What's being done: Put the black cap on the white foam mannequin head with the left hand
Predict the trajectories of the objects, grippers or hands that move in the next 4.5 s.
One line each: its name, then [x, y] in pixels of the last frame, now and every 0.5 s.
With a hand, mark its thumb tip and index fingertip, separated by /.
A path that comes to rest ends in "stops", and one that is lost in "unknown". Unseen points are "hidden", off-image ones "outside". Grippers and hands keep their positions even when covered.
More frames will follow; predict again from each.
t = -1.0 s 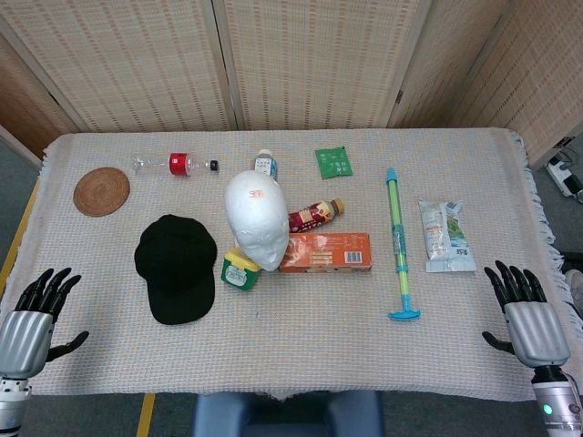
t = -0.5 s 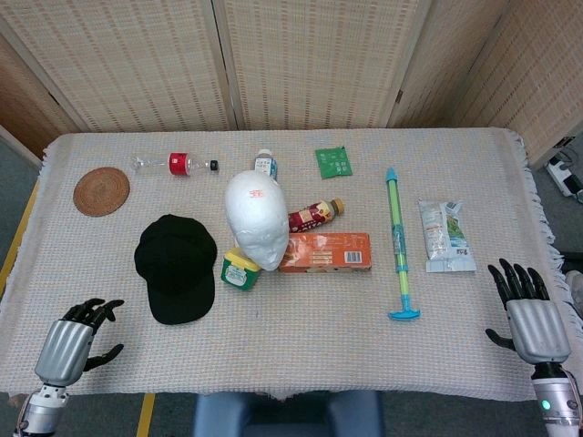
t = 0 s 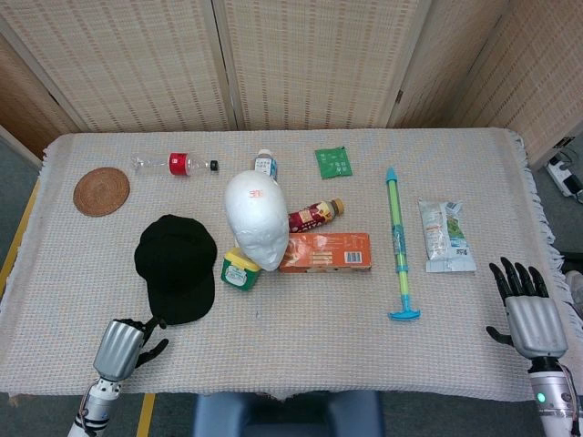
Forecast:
black cap: [177, 268] [177, 268] [176, 267] [175, 262] [163, 240] [156, 201] [168, 159] [217, 174] [245, 214] [250, 229]
left robot hand: [167, 341]/[164, 326] [183, 333]/[179, 317] [183, 323]/[180, 308] [172, 311]/[170, 296] [147, 286]/[142, 272] [131, 252]/[123, 238] [143, 222]/[136, 208] [185, 233]/[181, 219] [210, 263]/[208, 252] [188, 286]/[186, 252]

